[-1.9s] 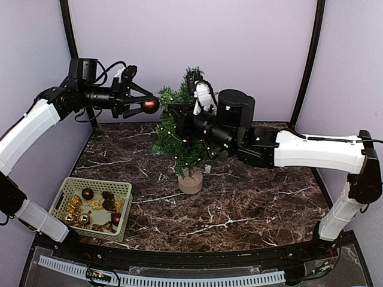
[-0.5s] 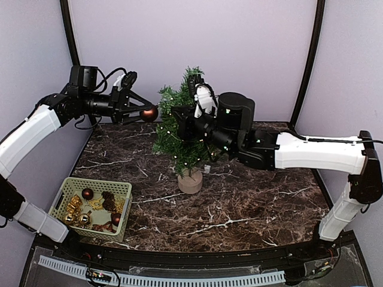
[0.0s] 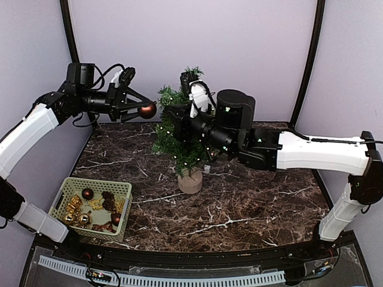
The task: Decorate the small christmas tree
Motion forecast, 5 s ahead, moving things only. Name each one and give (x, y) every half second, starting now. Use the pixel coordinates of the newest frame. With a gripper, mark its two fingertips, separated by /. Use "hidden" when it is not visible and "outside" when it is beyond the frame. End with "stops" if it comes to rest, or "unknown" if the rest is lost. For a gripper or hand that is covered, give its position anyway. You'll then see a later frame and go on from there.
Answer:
copper-red bauble: (147, 109) (142, 104) (142, 103) (143, 103) (145, 104) (145, 105) (148, 107) (149, 106) stops
robot's left gripper: (148, 110)/(148, 103) (144, 105)/(142, 97) (143, 104)/(142, 96) (144, 102)/(142, 95) (146, 104)/(145, 97) (147, 106)/(146, 99) (148, 108)/(148, 100) (150, 106)/(150, 98) stops
robot's right gripper: (166, 108)/(166, 108) (166, 105)/(167, 105) (167, 104)/(168, 103) (166, 98)/(166, 98) (163, 104)/(163, 104) (163, 104)/(163, 104) (165, 109)/(165, 109) (166, 105)/(167, 105) (165, 106)/(165, 105) (168, 104)/(168, 104) (173, 106)/(173, 106)

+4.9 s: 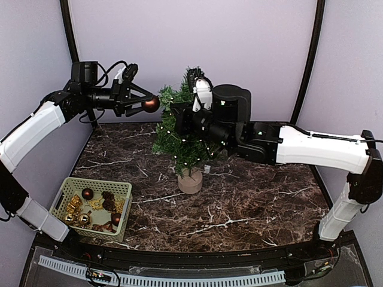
copper-red bauble: (151, 103) (151, 106) (153, 111) (154, 113) (159, 118) (163, 118) (164, 119) (165, 119) (166, 126) (167, 132) (167, 132)
robot's left gripper: (152, 105)/(151, 97) (152, 108)/(152, 100) (153, 113)/(153, 105) (155, 114)/(155, 106) (153, 120)/(154, 111) (145, 120)/(146, 112) (120, 138)/(130, 134) (100, 188)/(114, 180) (94, 199)/(106, 188) stops
robot's right gripper: (172, 106)/(173, 106) (173, 108)/(173, 108) (168, 107)/(169, 107) (164, 105)/(164, 105) (163, 108)/(169, 107) (171, 104)/(181, 103) (201, 120)/(219, 117) (235, 140)/(253, 145) (244, 140)/(262, 147) (237, 140)/(253, 142) (246, 134)/(261, 137)

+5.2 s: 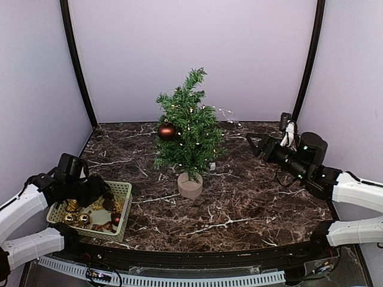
string of fairy lights: (202, 126) (202, 126) (201, 126) (199, 127) (195, 129) stops
robot's left gripper: (97, 197)/(110, 188) (104, 197)/(115, 189) (106, 196)/(117, 189) (107, 197)/(118, 190) (108, 196)/(119, 189) (108, 196)/(119, 190) (108, 196)/(119, 189) (108, 196)/(119, 189) (107, 195)/(119, 188) (105, 201)/(116, 195) (108, 216)/(119, 209)
robot's right gripper: (248, 135)/(262, 139) (246, 139)/(254, 139) (241, 130)/(244, 130) (231, 131)/(231, 131) (220, 141)/(220, 140) (219, 141)/(219, 141) (212, 149)/(212, 149) (210, 149)/(211, 149) (225, 145)/(232, 143) (243, 144)/(253, 144) (252, 142)/(265, 144)

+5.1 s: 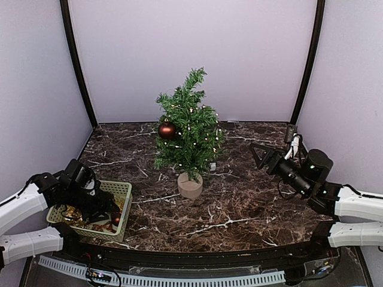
copper-red bauble: (117, 219) (116, 218) (116, 216) (109, 196) (108, 175) (127, 169) (146, 169) (159, 168) stops
robot's left gripper: (109, 217)/(119, 210) (113, 223)/(122, 216) (115, 222)/(125, 215) (107, 200)/(117, 194) (103, 175)/(113, 171) (122, 167)/(127, 166) (152, 173)/(155, 174) (162, 169)/(164, 170) (162, 168)/(165, 169) stops
robot's right gripper: (251, 145)/(265, 146) (252, 145)/(264, 147) (252, 144)/(263, 146) (250, 145)/(261, 147) (247, 144)/(256, 144) (227, 165)/(231, 161) (194, 183)/(199, 176) (177, 182)/(184, 176) (177, 180)/(181, 175) (176, 177)/(179, 173) (178, 174)/(178, 174)

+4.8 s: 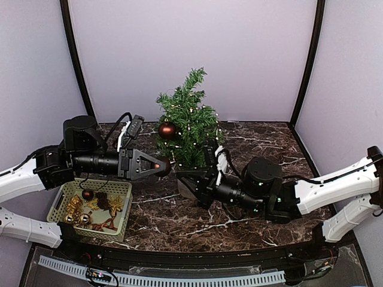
copper-red bauble: (161, 166) (161, 172) (161, 178) (152, 175) (148, 171) (147, 165) (148, 162) (147, 160) (148, 159) stops
robot's left gripper: (162, 167)/(165, 167) (158, 178)/(164, 176) (160, 182)/(165, 177) (152, 178)/(157, 172) (145, 175)/(150, 168) (146, 166)/(150, 161) (147, 165)/(151, 160) (147, 162)/(151, 157) (148, 159)/(152, 153) stops
robot's right gripper: (177, 175)/(177, 174) (180, 176)/(180, 175) (179, 178)/(179, 178) (174, 176)/(174, 176) (166, 168)/(166, 168) (167, 165)/(167, 165) (166, 161)/(167, 161) (163, 161)/(163, 161) (165, 159)/(166, 158) stops

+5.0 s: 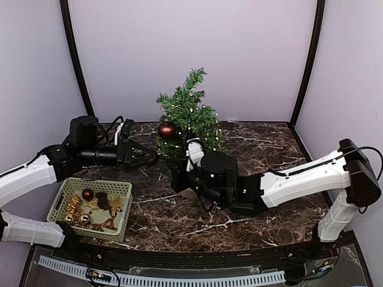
copper-red bauble: (150, 158) (151, 160) (151, 161) (153, 160) (154, 161) (162, 169) stops
robot's left gripper: (150, 160)/(153, 155) (150, 163)/(155, 157) (151, 164)/(155, 160) (152, 162)/(157, 158) (153, 163)/(158, 159) (152, 163)/(158, 159) (143, 162)/(150, 156) (134, 173)/(142, 167) (147, 181)/(152, 176) (159, 188)/(163, 183) (167, 191)/(171, 186)
robot's right gripper: (167, 161)/(168, 161) (169, 158)/(169, 158) (169, 159)/(169, 159) (170, 159)/(170, 159) (170, 159)/(172, 159) (167, 161)/(173, 159) (168, 166)/(179, 162) (202, 154)/(216, 151) (234, 153)/(243, 157) (213, 169)/(220, 173) (200, 170)/(206, 173)

